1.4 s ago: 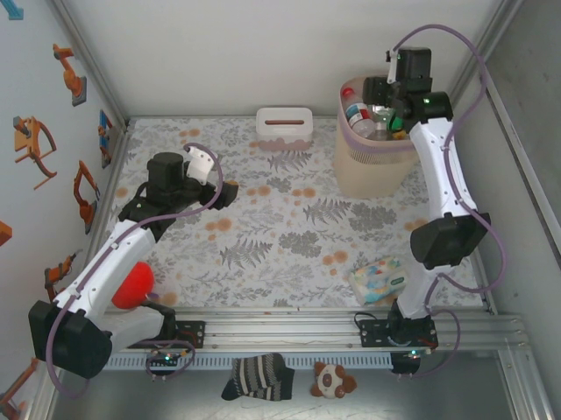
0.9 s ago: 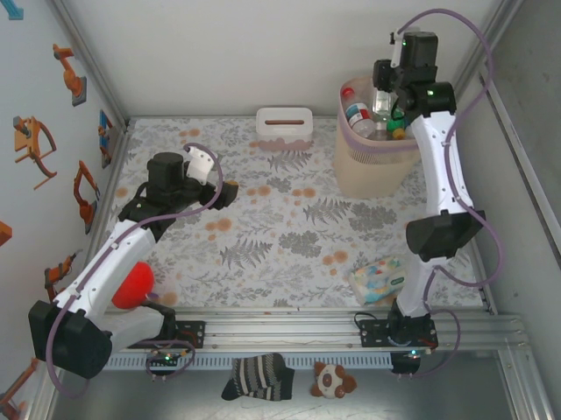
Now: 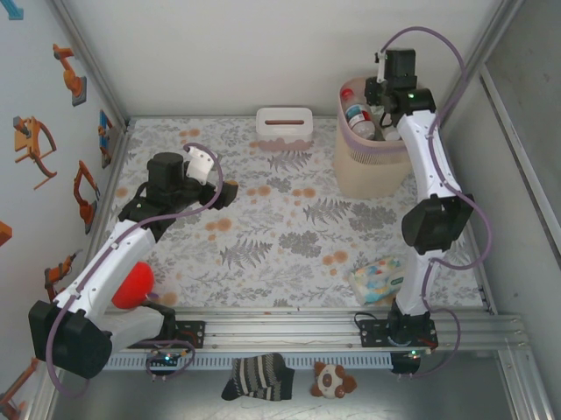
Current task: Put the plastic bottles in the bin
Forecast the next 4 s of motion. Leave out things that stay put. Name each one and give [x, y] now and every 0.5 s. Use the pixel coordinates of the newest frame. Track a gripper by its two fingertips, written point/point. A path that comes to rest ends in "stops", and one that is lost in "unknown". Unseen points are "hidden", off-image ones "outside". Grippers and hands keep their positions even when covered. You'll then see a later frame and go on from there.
robot's left gripper: [210, 169]/[234, 185] [210, 169]/[234, 185] [210, 169]/[234, 185] [210, 169]/[234, 185] [209, 169]/[234, 185] [206, 169]/[232, 184] [180, 175]/[212, 180] [161, 192]/[192, 196] [156, 198]/[186, 198]
robot's right gripper: [373, 88]/[382, 88] [377, 89]/[388, 89] [393, 80]/[406, 80] [388, 88]/[401, 89] [382, 92]/[393, 93] [408, 107]/[423, 109] [415, 175]/[451, 185] [395, 208]/[425, 213] [383, 194]/[411, 198]

